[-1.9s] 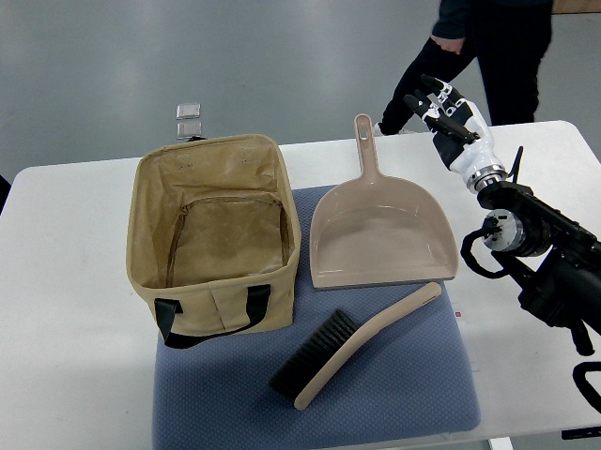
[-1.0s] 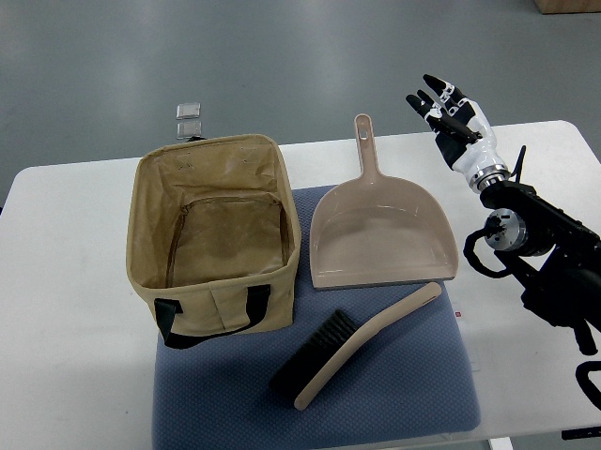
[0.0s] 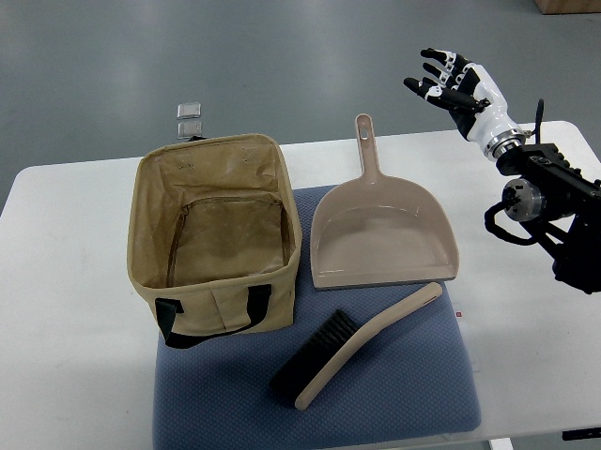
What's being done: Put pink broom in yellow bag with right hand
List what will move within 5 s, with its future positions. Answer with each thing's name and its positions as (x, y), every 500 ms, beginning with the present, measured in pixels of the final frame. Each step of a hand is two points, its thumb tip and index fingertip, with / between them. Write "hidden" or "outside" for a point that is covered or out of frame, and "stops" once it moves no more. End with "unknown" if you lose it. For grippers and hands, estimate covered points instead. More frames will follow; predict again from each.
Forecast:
white and black robot hand: (427, 96)/(405, 82) (402, 150)/(377, 120) (399, 211)/(369, 180) (411, 275)/(374, 253) (415, 308)/(377, 291) (414, 321)/(377, 303) (411, 320)/(376, 303) (404, 321)/(374, 308) (399, 317)/(377, 308) (396, 311)/(376, 304) (392, 297)/(372, 293)

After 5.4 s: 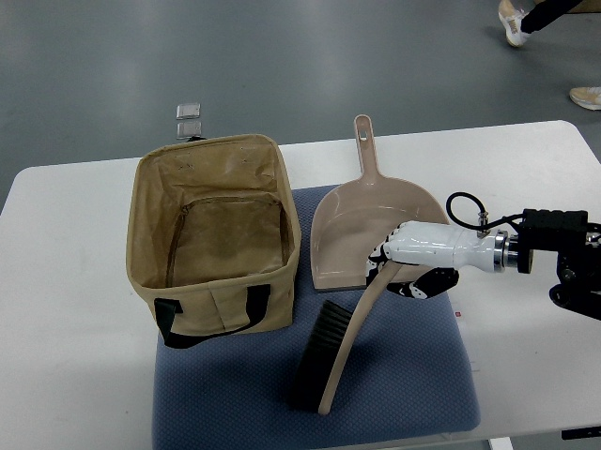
pink hand broom with black bristles: (347, 331) (352, 254) (358, 177) (364, 99) (272, 156) (233, 199) (232, 213) stops
white and black robot hand: (388, 287)/(369, 283) (400, 216)/(382, 208) (412, 144)/(394, 134) (424, 73)/(407, 59) (324, 122)/(305, 112) (282, 157)/(258, 143) (294, 145)/(267, 116) (353, 101)/(347, 61) (416, 93)/(410, 62) (447, 106)/(427, 85) (451, 109)/(433, 84)

